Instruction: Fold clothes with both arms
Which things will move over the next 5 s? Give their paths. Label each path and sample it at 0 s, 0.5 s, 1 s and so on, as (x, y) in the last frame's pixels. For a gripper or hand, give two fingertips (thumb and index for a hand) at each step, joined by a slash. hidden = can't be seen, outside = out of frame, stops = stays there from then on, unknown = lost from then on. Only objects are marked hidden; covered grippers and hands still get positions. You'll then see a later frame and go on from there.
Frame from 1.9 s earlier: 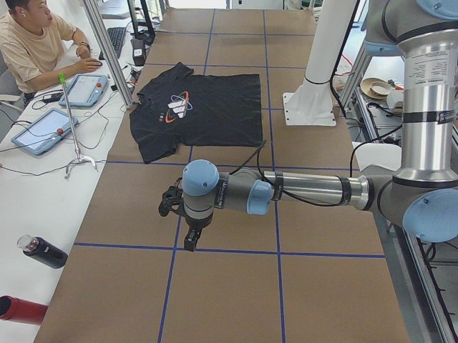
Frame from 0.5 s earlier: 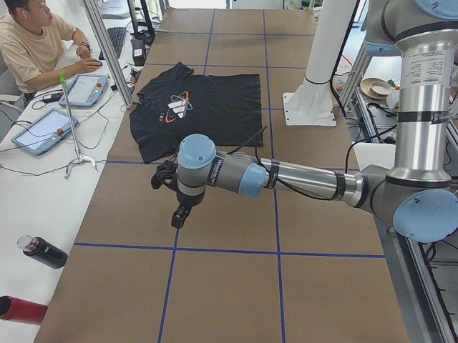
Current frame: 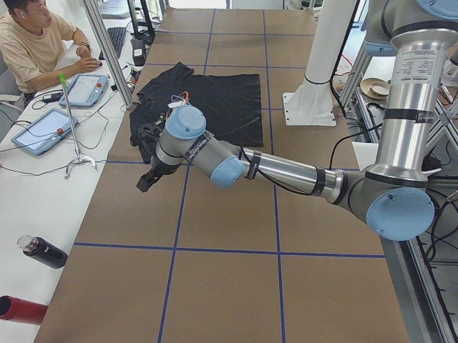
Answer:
hand on the left: (94, 61)/(102, 63) (92, 60)/(100, 63) (91, 59)/(98, 62) (91, 60)/(98, 62) (92, 60)/(99, 63) (94, 61)/(101, 63) (92, 60)/(99, 62) (72, 47)/(74, 49) (45, 29)/(40, 30) (30, 20)/(22, 21) (29, 21)/(20, 21)
robot's left gripper: (146, 189)/(166, 173) (148, 176)/(168, 161) (155, 166)/(174, 152) (161, 160)/(180, 146) (170, 154)/(186, 139) stops
robot's right gripper: outside (221, 4)/outside (227, 16)/(226, 12) (237, 30)/(237, 25) (245, 50)/(246, 44) (251, 67)/(251, 61) (254, 74)/(254, 69) stops

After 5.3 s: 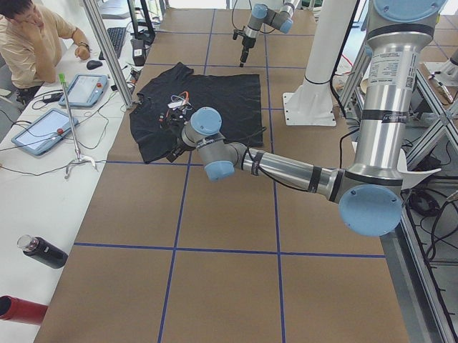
robot's right gripper: (242, 68)/(243, 63) (211, 60)/(213, 54) (189, 57)/(190, 50) (182, 61)/(183, 54) (181, 63)/(182, 58) (180, 65)/(181, 61) (180, 65)/(181, 62) (179, 63)/(179, 63) (175, 65)/(175, 65) (173, 79)/(173, 79) (170, 85)/(170, 85)

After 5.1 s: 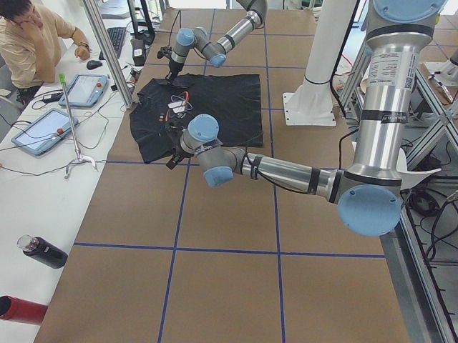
robot's left gripper: (172, 164)/(187, 149) (166, 165)/(180, 149) (143, 161)/(156, 146) (138, 162)/(148, 147) (141, 163)/(148, 149) (141, 162)/(144, 154) (143, 162)/(147, 155) (145, 158)/(147, 156) (144, 153)/(144, 153) (147, 138)/(147, 138) (160, 115)/(160, 115)
robot's right gripper: (170, 86)/(170, 86) (166, 87)/(170, 84) (173, 75)/(178, 67) (188, 55)/(189, 47) (194, 47)/(194, 39) stops

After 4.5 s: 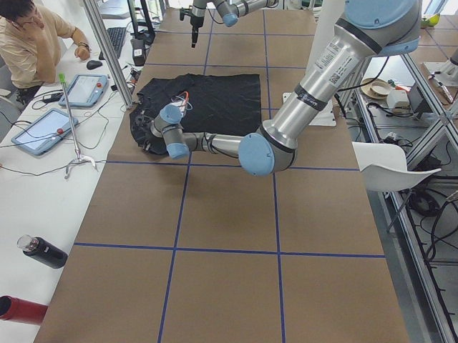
robot's left gripper: (147, 137)/(147, 137) (161, 114)/(161, 114) (164, 110)/(164, 110) (164, 110)/(165, 102) (177, 108)/(184, 96) (202, 116)/(209, 103) (237, 137)/(242, 122) (253, 150)/(255, 136) (258, 147)/(258, 137) (258, 146)/(258, 140) (258, 147)/(258, 141)
robot's right gripper: (193, 48)/(193, 40) (193, 48)/(193, 40) (194, 49)/(194, 41) (193, 48)/(194, 41) (199, 46)/(201, 40) (218, 52)/(220, 45) (240, 64)/(240, 58) (247, 68)/(246, 62) stops

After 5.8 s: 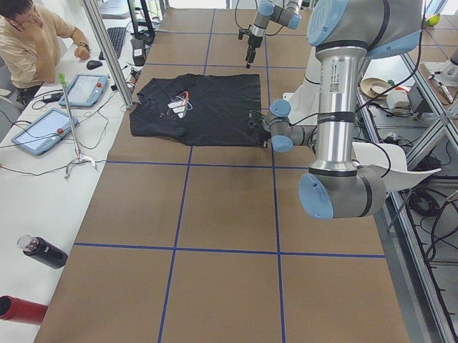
black printed T-shirt: (198, 110) (198, 110) (198, 110) (198, 110) (198, 110) (198, 110) (199, 110) (203, 109) (206, 108) (224, 105) (224, 106)
hand on the left: (30, 23)/(21, 21) (30, 23)/(21, 21) (31, 22)/(23, 20) (30, 21)/(26, 16) (28, 19)/(28, 11) (27, 18)/(30, 8) (26, 20)/(29, 10) (25, 23)/(29, 15) (24, 26)/(28, 20) stops
robot's left gripper: (258, 144)/(258, 144) (258, 141)/(258, 141) (258, 139)/(258, 138) (258, 138)/(258, 138) (257, 139)/(257, 139) (257, 139)/(257, 139) (257, 139)/(257, 139) (257, 139)/(257, 139) (264, 132)/(264, 132) (285, 120)/(285, 119) (279, 119)/(279, 119)
robot's right gripper: (247, 68)/(247, 62) (250, 70)/(250, 62) (256, 75)/(256, 67) (260, 78)/(260, 71) (259, 78)/(259, 74) (259, 77)/(259, 74) (259, 76)/(259, 75) (257, 75)/(257, 75) (265, 64)/(265, 64) (290, 53)/(290, 53) (276, 52)/(276, 52)

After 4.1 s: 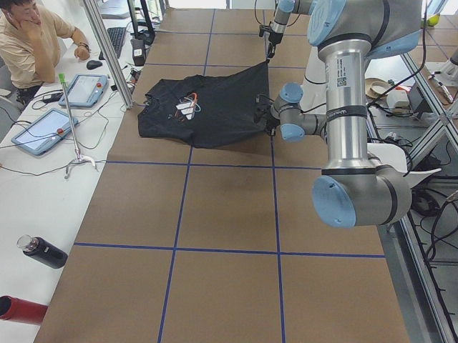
black printed T-shirt: (207, 108) (228, 105) (222, 107) (215, 107) (208, 106) (204, 106) (203, 106) (202, 106) (200, 107) stops
robot's left gripper: (269, 129)/(269, 129) (287, 118)/(287, 118) (272, 119)/(272, 119) (238, 114)/(238, 114) (213, 103)/(213, 103) (189, 105)/(189, 104) (177, 116)/(177, 116) (173, 127)/(173, 127) (167, 128)/(167, 128) (165, 127)/(165, 127) (169, 128)/(173, 119)
robot's right gripper: (272, 61)/(272, 61) (290, 53)/(290, 53) (270, 53)/(270, 53) (247, 57)/(247, 57) (230, 52)/(230, 52) (209, 51)/(209, 51) (195, 54)/(195, 54) (191, 62)/(191, 62) (189, 60)/(189, 60) (189, 60)/(189, 60) (189, 63)/(192, 57)

